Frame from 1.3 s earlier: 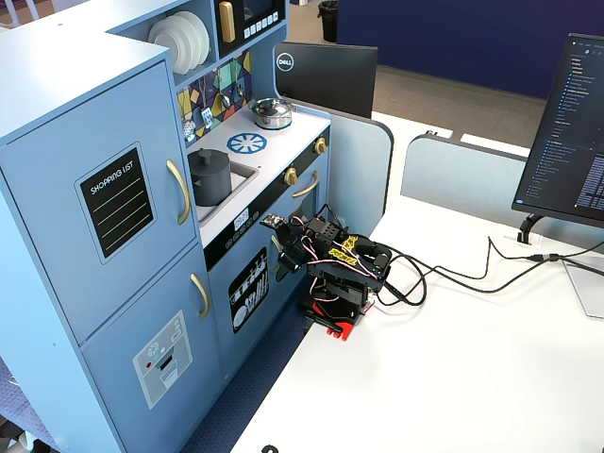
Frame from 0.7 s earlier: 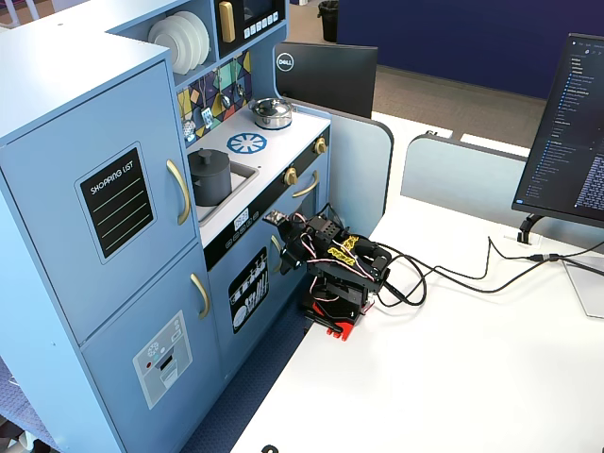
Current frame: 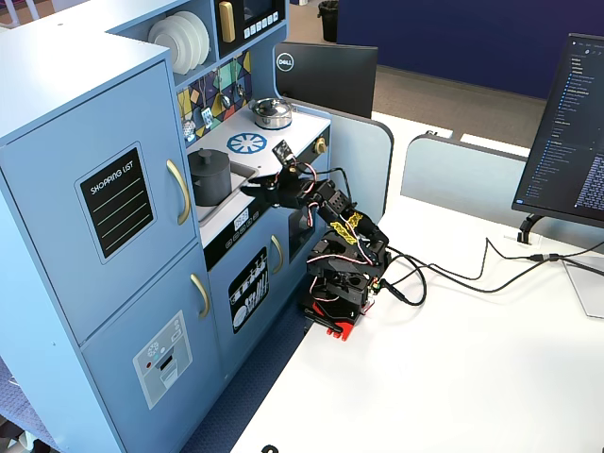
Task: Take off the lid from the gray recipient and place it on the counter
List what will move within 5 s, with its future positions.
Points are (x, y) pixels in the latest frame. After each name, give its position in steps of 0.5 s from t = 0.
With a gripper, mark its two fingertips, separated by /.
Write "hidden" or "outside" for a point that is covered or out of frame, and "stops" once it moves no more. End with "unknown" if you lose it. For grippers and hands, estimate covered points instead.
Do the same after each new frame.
gray pot lid: (208, 161) (208, 161) (209, 162) (208, 161) (210, 154) (213, 147) (216, 140) (237, 142) (257, 144) (265, 149) (262, 153)
black robot gripper: (241, 189)/(248, 180) (220, 167)/(240, 154) (209, 167)/(228, 153) (203, 164)/(216, 151) (205, 155)/(215, 144) (208, 146)/(215, 138) (210, 137)/(214, 131) (231, 138)/(235, 134) (251, 140)/(256, 136) (259, 146)/(264, 142) (253, 153)/(263, 146)

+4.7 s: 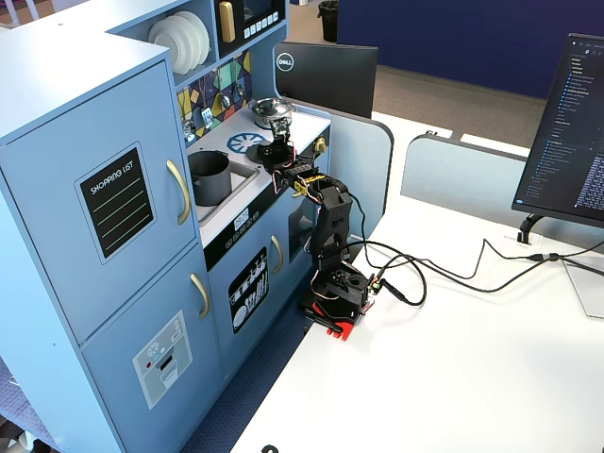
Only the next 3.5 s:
black robot gripper: (259, 149)/(264, 145) (249, 156)/(262, 146) (243, 155)/(263, 146) (242, 145)/(269, 137) (252, 156)/(272, 149) (266, 221)/(267, 217) (276, 269)/(274, 265) (280, 277)/(278, 273)

